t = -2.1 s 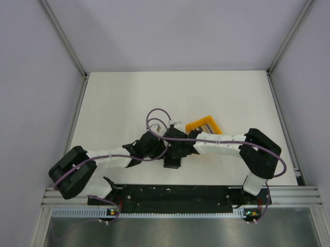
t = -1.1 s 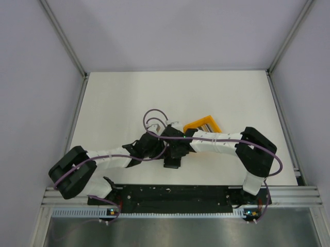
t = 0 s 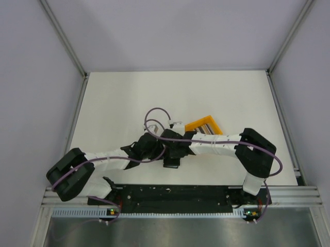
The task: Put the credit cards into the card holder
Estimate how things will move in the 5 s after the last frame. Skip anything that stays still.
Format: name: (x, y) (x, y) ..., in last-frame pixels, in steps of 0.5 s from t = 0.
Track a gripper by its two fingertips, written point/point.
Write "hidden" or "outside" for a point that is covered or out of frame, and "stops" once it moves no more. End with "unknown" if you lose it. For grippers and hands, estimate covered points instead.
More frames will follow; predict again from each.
robot's left gripper: (164, 154)/(168, 154) (164, 156)/(167, 156) (163, 157)/(167, 157) (164, 162)/(168, 161) (157, 160)/(167, 159) (149, 147)/(166, 145) (146, 147)/(163, 144) (146, 146)/(163, 143) (143, 143)/(160, 139) (135, 139)/(151, 133) (131, 137)/(148, 131)
robot's right gripper: (175, 155)/(176, 155) (174, 156)/(177, 156) (180, 161)/(184, 161) (174, 162)/(180, 162) (177, 159)/(188, 158) (177, 148)/(191, 148) (174, 150)/(187, 149) (183, 158)/(196, 156) (186, 145)/(200, 145) (183, 148)/(197, 146) (229, 127)/(246, 136)

